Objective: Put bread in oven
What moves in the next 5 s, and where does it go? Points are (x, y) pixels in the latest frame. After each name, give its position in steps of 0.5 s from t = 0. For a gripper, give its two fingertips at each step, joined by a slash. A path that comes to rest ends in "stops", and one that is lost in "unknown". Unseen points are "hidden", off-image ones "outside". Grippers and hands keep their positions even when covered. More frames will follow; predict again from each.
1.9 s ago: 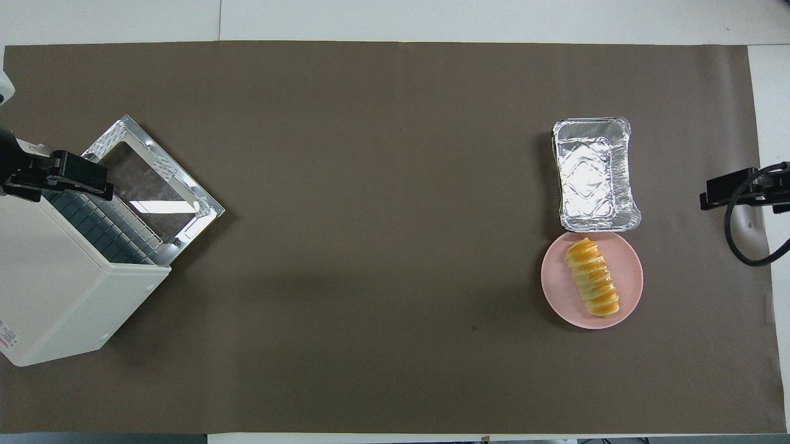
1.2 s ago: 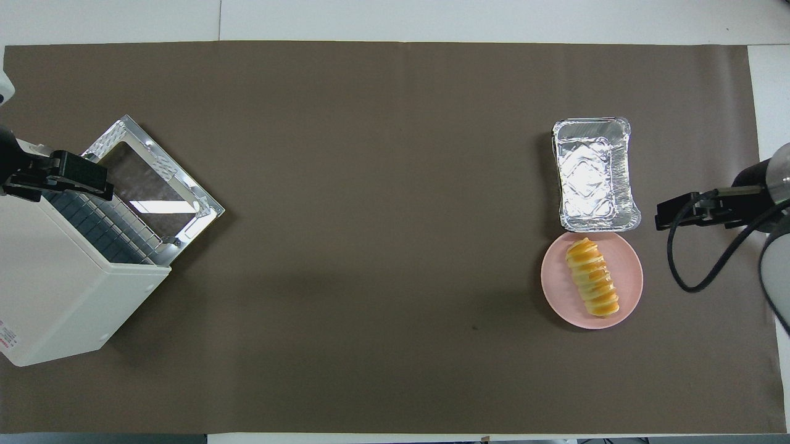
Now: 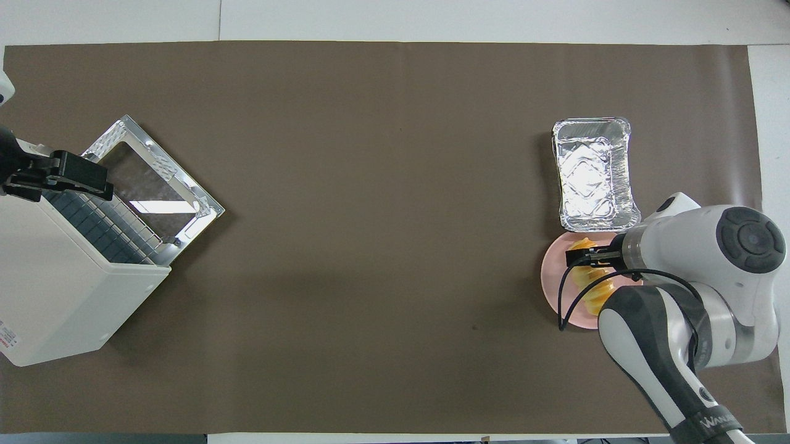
yellow ridged bread roll: (592, 277) (592, 277) (592, 277) (591, 277) (625, 247) (637, 206) (615, 171) (589, 174) (575, 179) stops
robot's right gripper: (618, 257)/(571, 259) (611, 265)/(568, 277) (605, 272)/(565, 285) (593, 276)/(581, 280) (606, 267)/(601, 268) (642, 202)/(637, 202) (613, 167)/(609, 167) (591, 174)/(585, 174) (612, 169)/(575, 170) (649, 163)/(607, 169) (636, 180)/(605, 184)

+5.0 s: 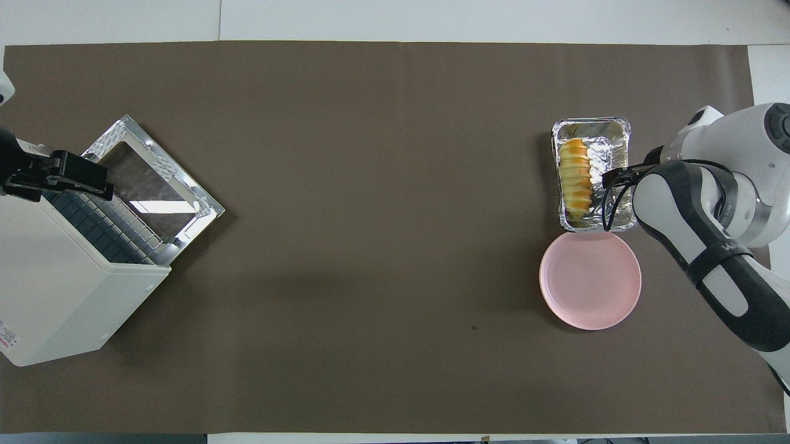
yellow ridged bread roll: (575, 179) (573, 178) (532, 157) (445, 144) (378, 153) (370, 160) stops
aluminium foil tray: (595, 174) (593, 172) (552, 151) (464, 140) (394, 149) (382, 159) stops
robot's left gripper: (103, 191)/(35, 193) (103, 191)/(35, 193) (103, 191)/(35, 193) (103, 191)/(35, 193) (103, 191)/(35, 193) (103, 191)/(35, 193) (103, 191)/(35, 193) (128, 160)/(60, 161) (315, 135)/(257, 133) (437, 173)/(389, 170) (434, 178)/(390, 174)
robot's right gripper: (637, 179)/(603, 183) (621, 185)/(619, 185) (593, 161)/(592, 161) (490, 154)/(490, 154) (428, 164)/(427, 164) (416, 170)/(412, 170) (435, 164)/(398, 161) (558, 131)/(503, 127) (714, 186)/(646, 187) (742, 191)/(674, 190) (742, 193)/(674, 191)

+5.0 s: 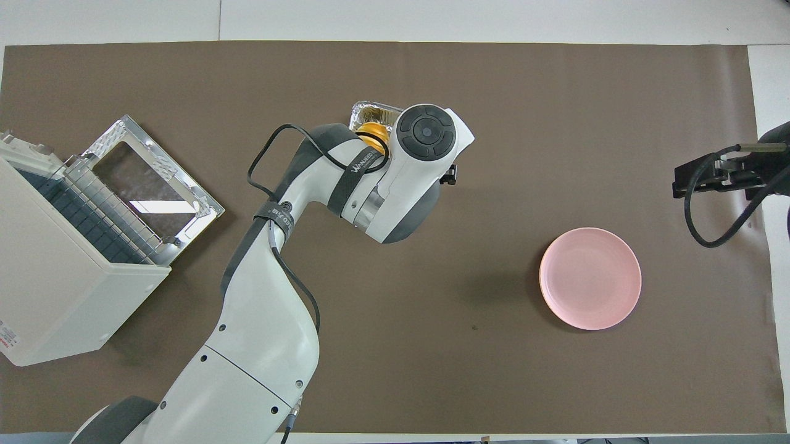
yellow ridged bread roll: (365, 162) (366, 161) (371, 159) (325, 146) (238, 159) (150, 173) (120, 191) (112, 207) (93, 214) (84, 219) (79, 222)
aluminium foil tray: (379, 162) (379, 161) (385, 159) (340, 142) (251, 153) (161, 164) (129, 181) (120, 197) (101, 203) (91, 207) (83, 208)
robot's left gripper: (434, 178)/(390, 174) (432, 186)/(400, 184) (415, 184)/(414, 184) (377, 164)/(376, 164) (253, 143)/(252, 144) (181, 146)/(180, 147) (170, 159)/(170, 160) (166, 175)/(165, 176) (138, 185)/(137, 186) (132, 195)/(131, 195) (121, 203)/(121, 204)

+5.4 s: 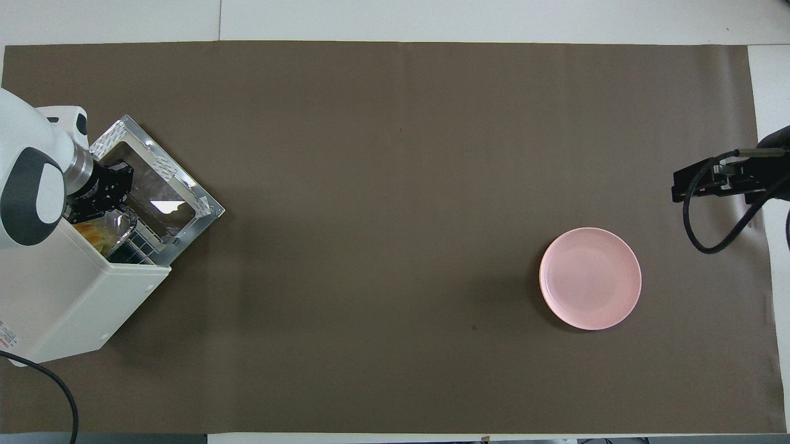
robot's left gripper: (119, 205)/(119, 206) (119, 205)/(117, 207) (135, 185)/(102, 213) (134, 170)/(92, 203) (122, 146)/(70, 175) (66, 186)/outside (26, 212)/outside (47, 211)/outside (65, 208)/outside (68, 200)/outside (69, 198)/outside

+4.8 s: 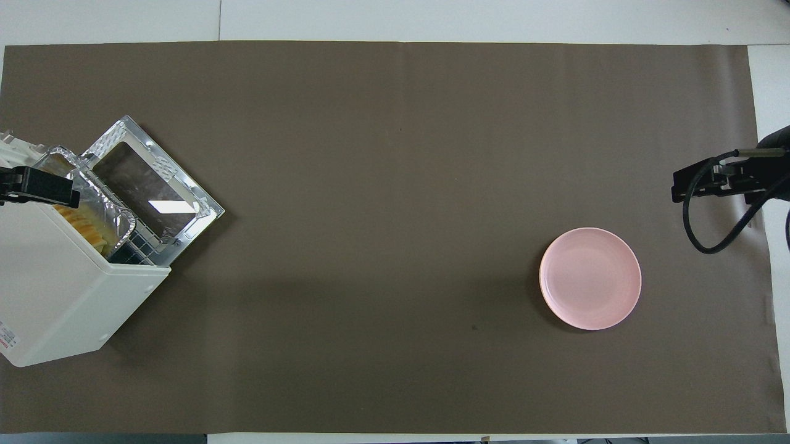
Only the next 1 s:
robot's left gripper: (69, 198)/outside (79, 202)/(10, 200) (97, 206)/(29, 202)

